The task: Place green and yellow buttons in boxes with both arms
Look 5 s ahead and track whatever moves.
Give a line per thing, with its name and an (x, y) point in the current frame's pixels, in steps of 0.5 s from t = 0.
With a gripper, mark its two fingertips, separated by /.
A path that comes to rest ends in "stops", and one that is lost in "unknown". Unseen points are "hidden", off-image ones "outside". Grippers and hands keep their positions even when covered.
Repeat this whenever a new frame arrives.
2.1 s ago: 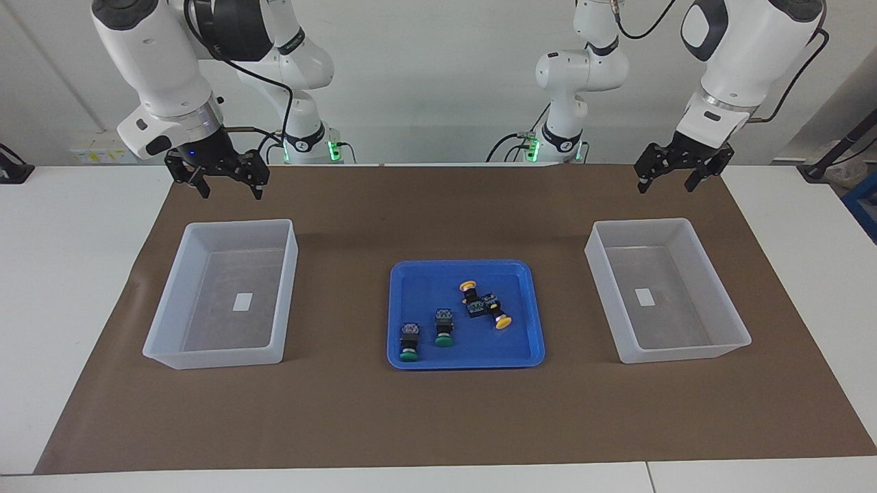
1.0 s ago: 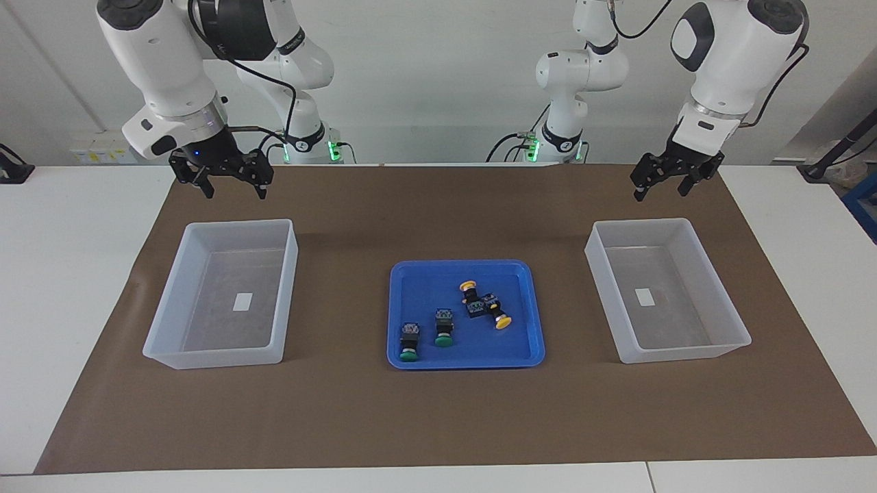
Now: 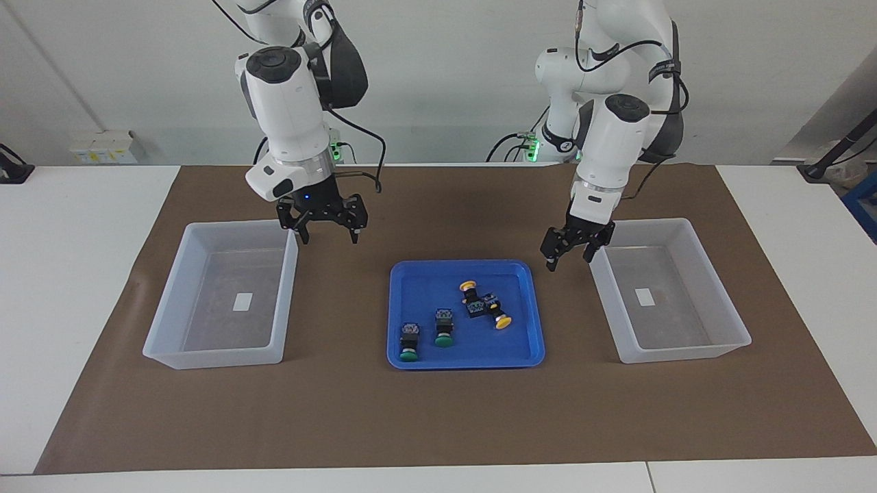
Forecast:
green push button: (408, 342) (408, 342) (408, 342) (408, 342) (409, 342) (411, 342) (398, 335) (330, 306) (246, 287) (211, 298) (218, 310)
yellow push button: (496, 311) (496, 311) (496, 311) (496, 311) (496, 311) (496, 311) (498, 312) (503, 315) (527, 315) (561, 296) (603, 274)
robot's left gripper: (553, 269)/(587, 261) (546, 286)/(575, 275) (518, 311)/(544, 297) (499, 325)/(522, 310) (491, 326)/(513, 312) (490, 327)/(509, 314) (496, 326)/(504, 320) (500, 329)/(509, 323) (524, 328)/(534, 322) (559, 306)/(571, 301) (603, 282)/(616, 280)
robot's right gripper: (307, 241)/(352, 241) (353, 282)/(395, 281) (380, 325)/(416, 325) (392, 335)/(421, 335) (397, 338)/(425, 337) (401, 339)/(423, 339) (401, 339)/(418, 339) (326, 300)/(344, 302) (239, 281)/(257, 282) (203, 292)/(220, 294) (211, 306)/(228, 307)

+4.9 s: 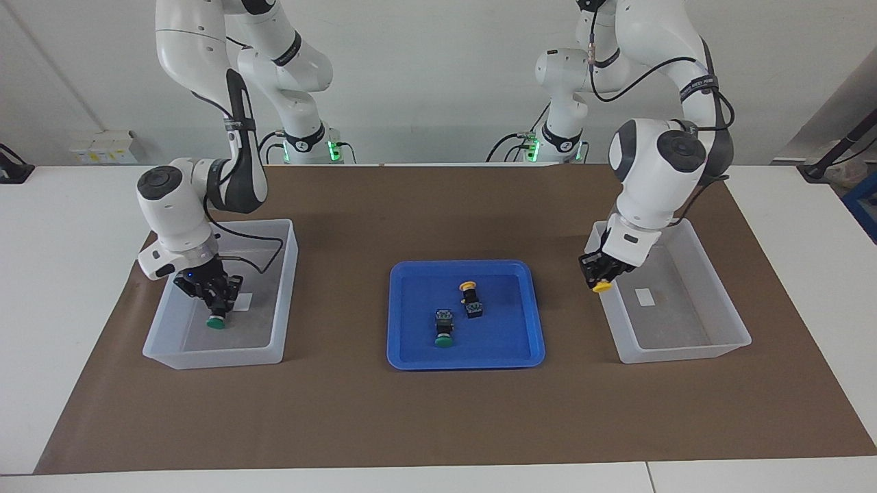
green push button: (444, 327) (444, 327) (444, 327) (444, 327) (444, 327) (444, 327) (444, 328) (444, 328) (400, 322) (315, 305) (253, 291)
yellow push button: (596, 275) (630, 271) (644, 283) (632, 291) stops
robot's left gripper: (594, 285)/(607, 282) (625, 279)/(639, 278) (638, 293)/(651, 292) (628, 298)/(645, 297) (629, 286)/(653, 285) (633, 275)/(656, 275) (571, 292)/(591, 290) (554, 304)/(573, 301) (514, 322)/(530, 316) (484, 311)/(501, 306) (459, 296)/(476, 294)
robot's right gripper: (212, 306)/(229, 307) (191, 303)/(231, 306) (208, 282)/(256, 283) (304, 290)/(349, 287) (382, 306)/(425, 303) (422, 328)/(463, 326) (429, 328)/(466, 325) (435, 327)/(452, 326) (403, 321)/(421, 322) (302, 300)/(320, 302) (248, 286)/(266, 287)

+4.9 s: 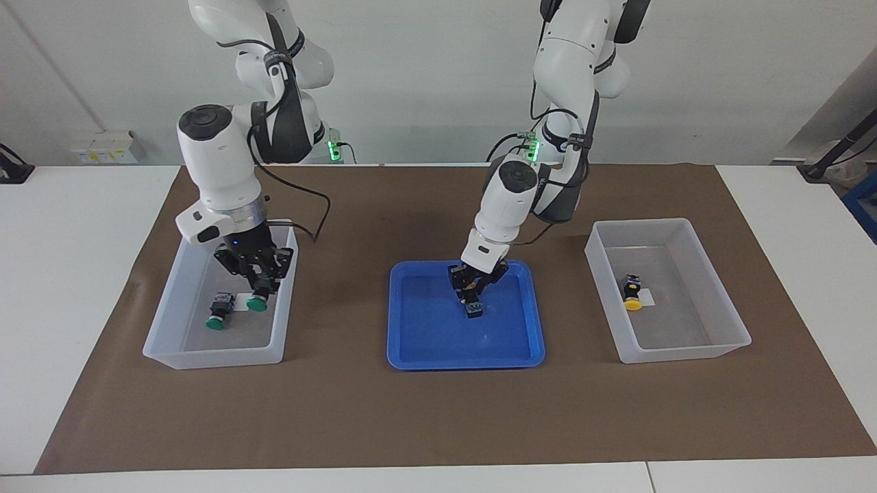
green push button: (260, 292) (225, 290) (238, 308) stops
yellow push button: (471, 299) (470, 299) (484, 301) (566, 293) (657, 286) (670, 287) (668, 288) (661, 288) stops
robot's left gripper: (460, 297)/(477, 294) (462, 297)/(476, 295) (474, 299)/(489, 296) (549, 287)/(564, 283) (664, 272)/(680, 270) (671, 280)/(686, 278) (659, 284)/(673, 282) (654, 285)/(669, 282) (661, 277)/(684, 275) (674, 230)/(699, 230) (657, 219)/(689, 219)
robot's right gripper: (257, 287)/(276, 288) (221, 287)/(239, 286) (234, 305)/(250, 304) (227, 304)/(260, 301) (205, 292)/(247, 290) (177, 256)/(225, 255) (158, 214)/(210, 213) (167, 193)/(218, 192) (193, 196)/(243, 193) (203, 193)/(252, 194) (202, 196)/(251, 196)

